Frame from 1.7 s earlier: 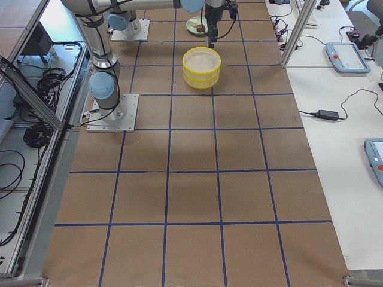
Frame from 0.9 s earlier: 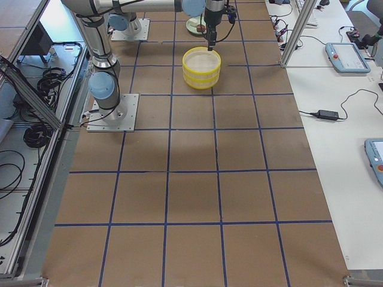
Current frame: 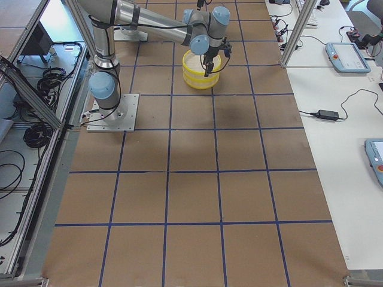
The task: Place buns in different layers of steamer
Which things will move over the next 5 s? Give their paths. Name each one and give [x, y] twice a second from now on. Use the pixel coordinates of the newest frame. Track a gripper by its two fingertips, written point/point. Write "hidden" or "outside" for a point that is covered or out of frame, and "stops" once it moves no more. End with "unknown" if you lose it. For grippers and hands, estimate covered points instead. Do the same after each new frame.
robot's left gripper: [200, 7]/[197, 12] [198, 10]/[194, 16] [196, 13]/[192, 18] [195, 17]/[192, 20] [194, 19]/[194, 19] [203, 17]/[203, 17] [204, 36]/[204, 37] [199, 55]/[199, 55] [199, 56]/[199, 57] [200, 55]/[199, 56] [207, 43]/[206, 47]
robot's right gripper: [204, 66]/[206, 77] [201, 72]/[202, 81] [202, 76]/[202, 77] [205, 71]/[205, 72] [205, 72]/[205, 74] [203, 78]/[203, 79] [203, 79]/[203, 81] [203, 79]/[203, 80] [203, 78]/[203, 80] stops

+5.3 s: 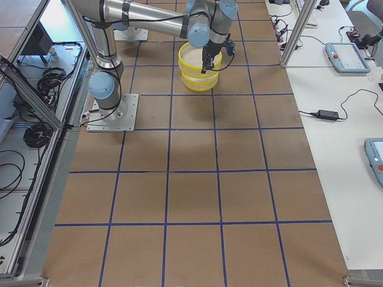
brown bun: hidden hidden hidden hidden hidden [206, 4] [203, 2] hidden hidden [200, 54] [195, 56]
robot's left gripper: [210, 29]/[210, 35] [206, 21]/[204, 26] [201, 23]/[200, 28] [201, 25]/[200, 27] [206, 13]/[206, 14] [205, 1]/[205, 2] [202, 2]/[202, 3] [200, 14]/[199, 15] [203, 38]/[203, 39] [201, 50]/[202, 52] [203, 40]/[205, 47]
robot's right gripper: [203, 71]/[203, 72] [204, 72]/[204, 73] [202, 75]/[202, 76] [201, 75]/[201, 76] [201, 76]/[201, 77] [199, 78]/[199, 79] [200, 76]/[200, 80] [204, 62]/[204, 73] [205, 52]/[205, 64] [206, 48]/[206, 60] [206, 45]/[205, 57]

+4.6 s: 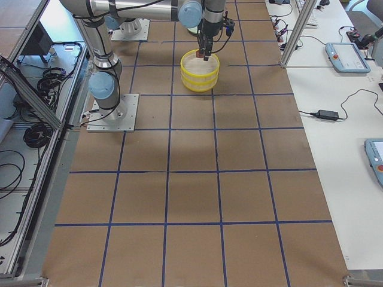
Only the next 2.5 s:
brown bun: [200, 54] [194, 57] [190, 59] stops
robot's left gripper: [201, 49]/[202, 52] [204, 35]/[206, 43] [208, 5]/[209, 12] outside stops

